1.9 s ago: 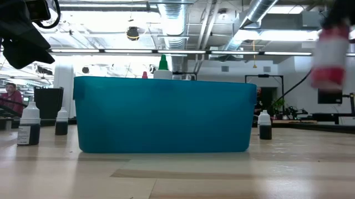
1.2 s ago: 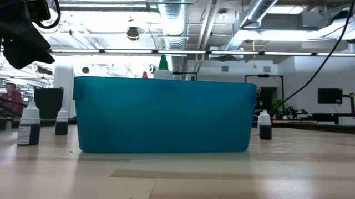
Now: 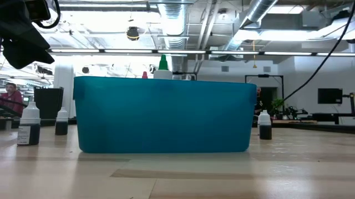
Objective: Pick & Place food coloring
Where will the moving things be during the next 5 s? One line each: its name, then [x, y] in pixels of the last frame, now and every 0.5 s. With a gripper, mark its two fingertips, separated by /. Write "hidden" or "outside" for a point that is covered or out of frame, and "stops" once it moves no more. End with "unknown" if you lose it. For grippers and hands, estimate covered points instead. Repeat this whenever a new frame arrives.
small red bottle with pink cap: hidden hidden [172, 1] [176, 17] [177, 38] [177, 58] [176, 71] [174, 76] [174, 84] [174, 85] [175, 90]
robot's right gripper: outside outside outside [173, 3]/[177, 9] [175, 19]/[179, 24] [171, 46]/[175, 49] [168, 58]/[172, 60] [165, 58]/[170, 59] [165, 73]/[170, 74] [164, 72]/[171, 72] [167, 80]/[173, 80]

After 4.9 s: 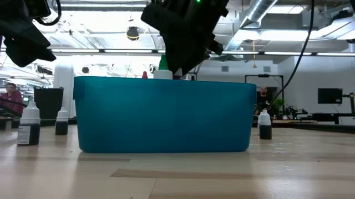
small red bottle with pink cap: [175, 90] [175, 90] hidden hidden hidden hidden hidden [177, 104] stops
robot's left gripper: [56, 59]/[50, 47] [56, 59]/[50, 47] [56, 57]/[49, 45] [54, 58]/[47, 46] [54, 58]/[47, 46] [54, 58]/[47, 45] [54, 58]/[48, 45] [54, 58]/[48, 45] [56, 57]/[49, 45] [59, 48]/[52, 34] [59, 29]/[49, 10]
robot's right gripper: [166, 79]/[174, 80] [166, 79]/[173, 79] [167, 93]/[174, 92] [166, 93]/[175, 92] [166, 93]/[176, 93] [166, 93]/[176, 93] [164, 94]/[181, 93] [157, 54]/[175, 58] [202, 0]/[217, 5] outside outside

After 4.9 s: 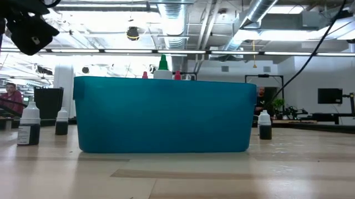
robot's left gripper: [59, 33]/[50, 16] [58, 25]/[47, 5] [60, 22]/[50, 1] [66, 23]/[59, 4] [66, 18]/outside [66, 18]/outside [73, 20]/[67, 1] [75, 21]/[71, 3] stops

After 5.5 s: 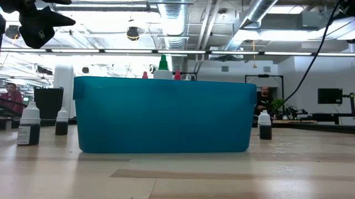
robot's left gripper: [76, 22]/[71, 4] [75, 21]/[71, 3] [76, 21]/[72, 3] [86, 16]/outside [99, 23]/[94, 5] [99, 23]/[93, 5] [99, 28]/[94, 11] [108, 11]/outside [106, 17]/outside [104, 23]/[99, 6] [104, 24]/[98, 7]

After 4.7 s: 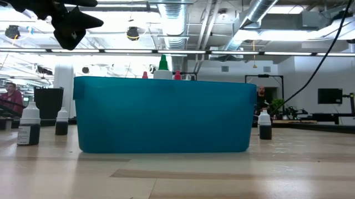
large red bottle with red nozzle: hidden hidden hidden [217, 0] [213, 6] [207, 14] [215, 49] [209, 87] [209, 91] [210, 95] [215, 96]
teal plastic bin: [165, 115] [165, 115] [165, 115] [165, 115] [165, 115] [165, 115] [165, 115] [165, 115] [166, 115] [167, 114] [174, 114]
robot's left gripper: [104, 23]/[99, 6] [104, 24]/[98, 7] [99, 16]/outside [77, 13]/outside [77, 17]/outside [67, 14]/outside [66, 14]/outside [65, 14]/outside [65, 17]/outside stops
robot's right gripper: outside outside outside outside outside [195, 8]/[196, 25] [203, 46]/[205, 57] [195, 85]/[200, 93] [192, 104]/[199, 110] [195, 106]/[203, 113] [204, 102]/[212, 110]

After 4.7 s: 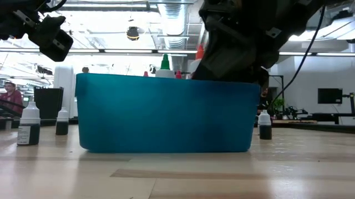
large red bottle with red nozzle: [210, 96] [219, 95] [229, 95] [237, 94] stops
teal plastic bin: [167, 114] [178, 114] [190, 113] [199, 114] stops
large bottle with green nozzle: [164, 98] [172, 98] [180, 97] [186, 97] stops
small bottle with pink cap: [145, 103] [149, 103] [152, 103] [154, 102] stops
robot's left gripper: [64, 18]/outside [64, 19]/outside [64, 19]/outside [64, 19]/outside [64, 20]/[44, 1] [64, 21]/[44, 2] [64, 21]/[44, 2] [64, 21]/[44, 2] [64, 21]/[44, 2] [63, 23]/[44, 3] [60, 35]/[43, 15]
robot's right gripper: [199, 106]/[207, 114] [203, 101]/[212, 109] [203, 103]/[213, 111] [201, 101]/[213, 111] [199, 94]/[211, 104] [197, 83]/[209, 95] [200, 36]/[209, 58] outside/[247, 8] [306, 12]/[308, 29] [315, 19]/[317, 31] [325, 22]/[326, 35]

